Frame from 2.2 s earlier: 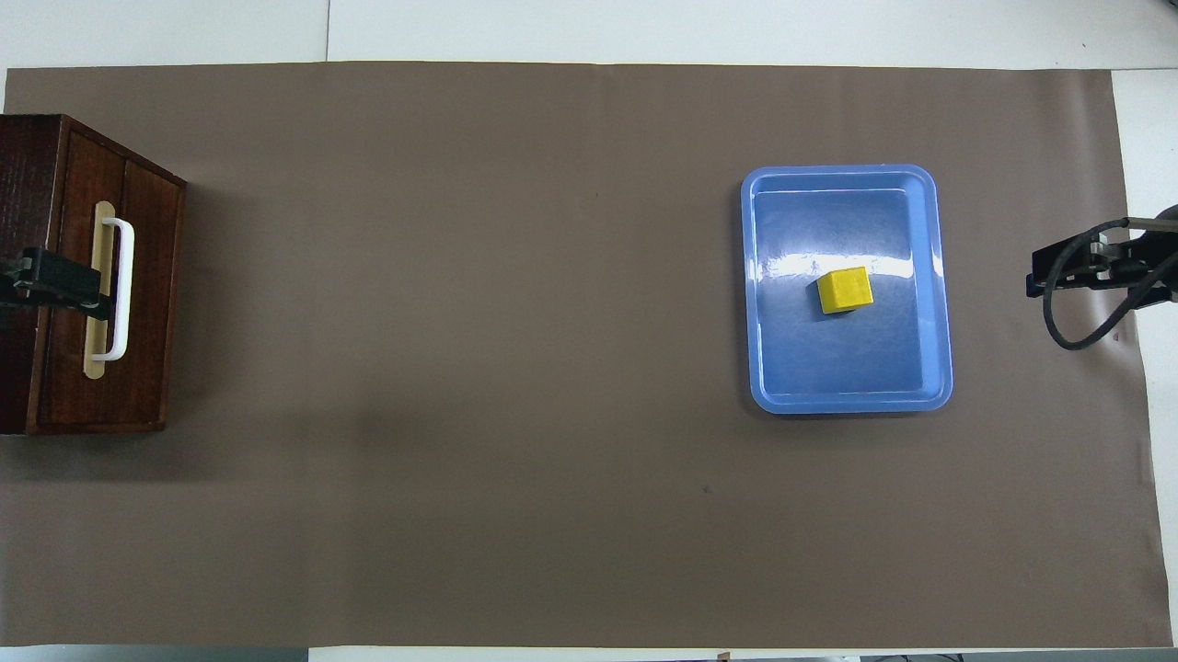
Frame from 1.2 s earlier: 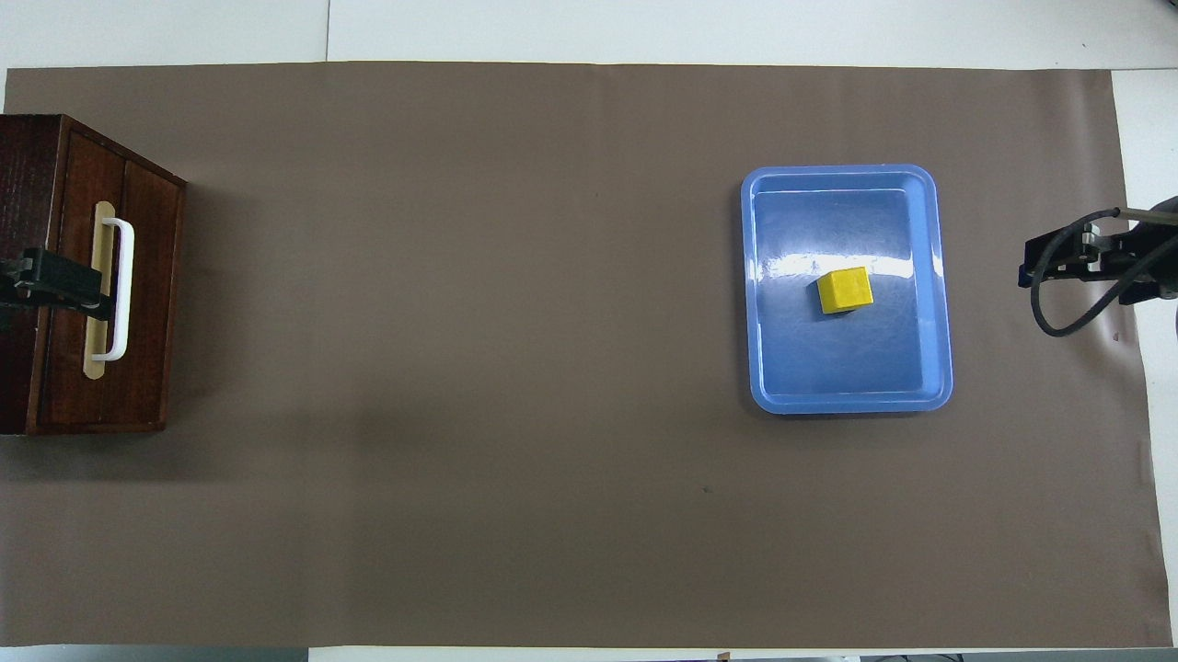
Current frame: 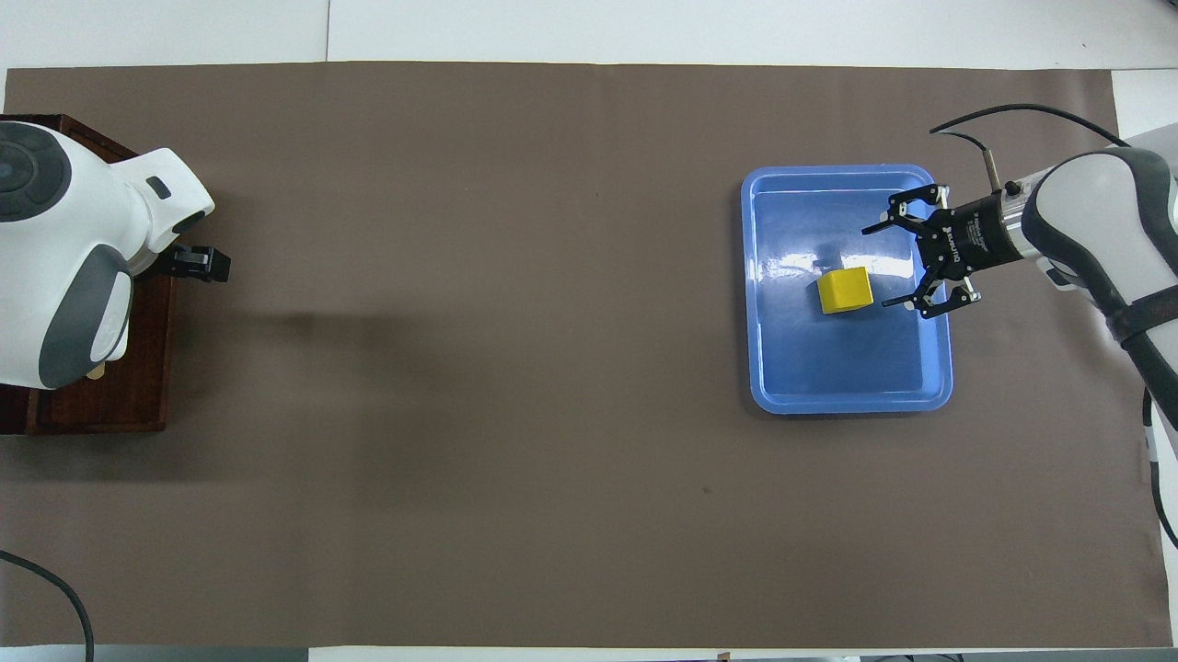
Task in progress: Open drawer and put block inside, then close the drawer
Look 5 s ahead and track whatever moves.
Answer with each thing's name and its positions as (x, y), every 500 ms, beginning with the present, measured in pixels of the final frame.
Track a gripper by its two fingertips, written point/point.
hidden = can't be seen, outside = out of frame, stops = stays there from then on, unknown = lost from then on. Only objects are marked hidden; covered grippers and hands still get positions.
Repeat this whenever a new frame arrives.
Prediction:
yellow block: (845, 291) (845, 291) (845, 291) (844, 296) (844, 300) (844, 283) (802, 232) (681, 232) (577, 265) (534, 280) (531, 286)
wooden drawer with white handle: (33, 281) (33, 281) (33, 281) (83, 280) (128, 279) (140, 279) stops
robot's left gripper: (202, 268)/(115, 255) (184, 271)/(98, 261) (205, 281)/(123, 270) (293, 276)/(215, 266) (323, 281)/(246, 272) (330, 281)/(253, 272) (317, 260)/(233, 260) (321, 228)/(250, 279) (400, 199)/(394, 282) (488, 228)/(494, 303) (510, 230)/(519, 302)
robot's right gripper: (885, 299)/(866, 234) (867, 329)/(846, 267) (859, 333)/(846, 272) (854, 335)/(844, 277) (848, 323)/(841, 285) (853, 305)/(845, 268) (816, 245)/(811, 204) (691, 253)/(687, 213) (579, 289)/(574, 248) (549, 302)/(544, 261) (541, 308)/(535, 267)

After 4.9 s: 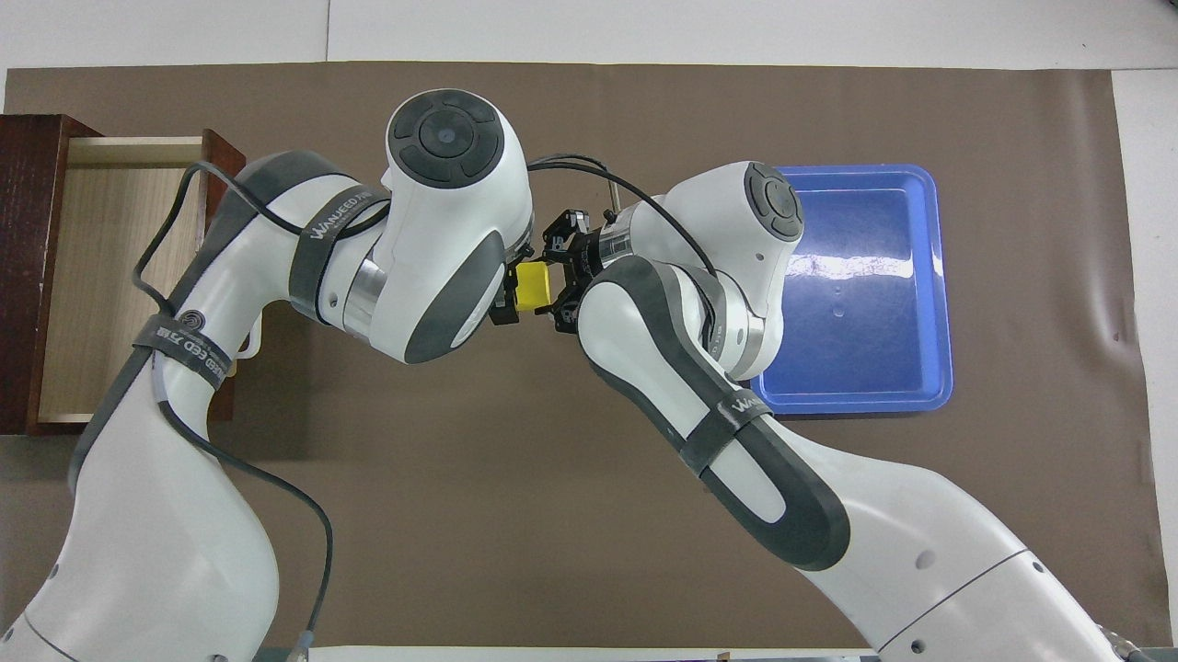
yellow block: (530, 285) (532, 287) (535, 288) (537, 285) (537, 282) (537, 279) (527, 276) (488, 272) (473, 262) (412, 273) (160, 229)
robot's left gripper: (499, 225)/(507, 298) (508, 237)/(515, 307) (509, 243)/(516, 312) (516, 261)/(520, 302) (517, 260)/(520, 301) (516, 256)/(520, 297) (510, 252)/(514, 294) (467, 254)/(468, 297) (454, 240)/(457, 284) (383, 244)/(380, 290) (136, 202)/(131, 254)
robot's right gripper: (541, 308)/(535, 267) (542, 309)/(537, 268) (544, 308)/(538, 267) (547, 304)/(542, 263) (547, 303)/(543, 262) (549, 308)/(542, 257) (572, 303)/(567, 241) (659, 282)/(655, 213) (806, 307)/(772, 236) (925, 329)/(858, 269) (1004, 334)/(907, 308)

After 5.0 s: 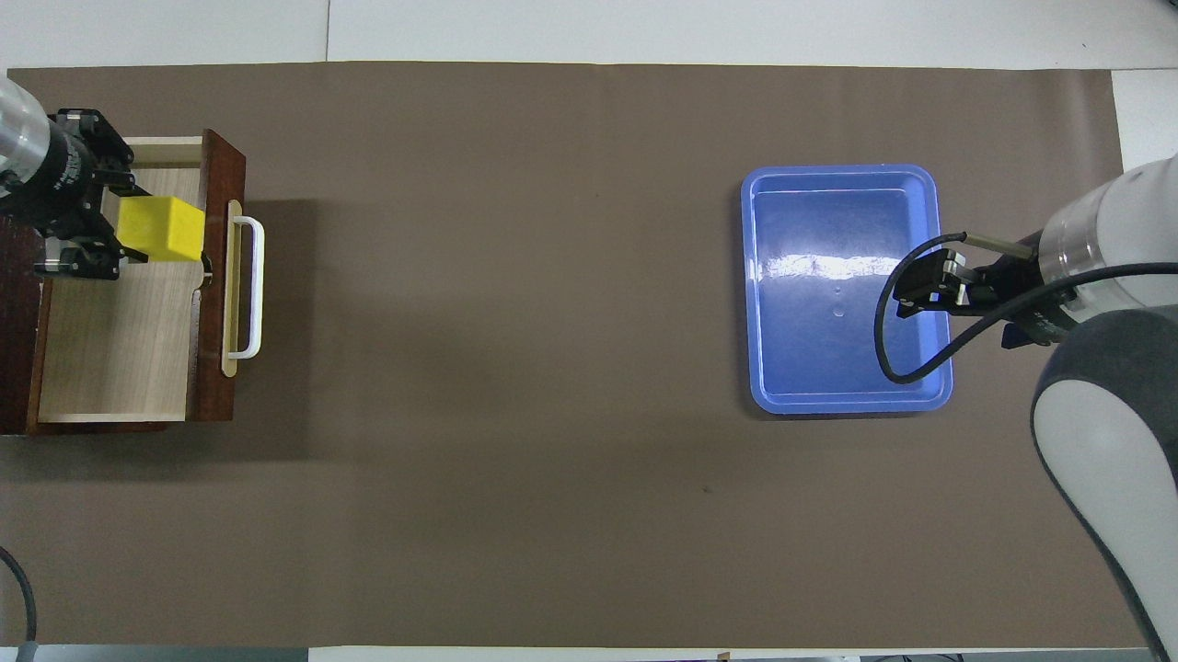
yellow block: (160, 228) (148, 250) (155, 282) (153, 289) (153, 289) (151, 289) (132, 289) (98, 289) hidden hidden hidden
wooden drawer with white handle: (140, 279) (140, 279) (140, 279) (140, 279) (140, 279) (139, 280) (123, 281) (76, 281) (39, 281) stops
robot's left gripper: (140, 202)/(135, 254) (132, 224)/(124, 270) (138, 257)/(131, 300) (116, 234)/(105, 310) (230, 221)/(218, 300) (248, 240)/(238, 315) (208, 232)/(201, 307) (131, 229)/(124, 305) (83, 232)/(77, 309) (79, 235)/(68, 312) (105, 264)/(33, 329)
robot's right gripper: (1003, 335)/(907, 307) (1014, 329)/(915, 331) (1021, 325)/(923, 334) (1021, 327)/(924, 336) (1020, 329)/(923, 338) (1028, 329)/(931, 336) stops

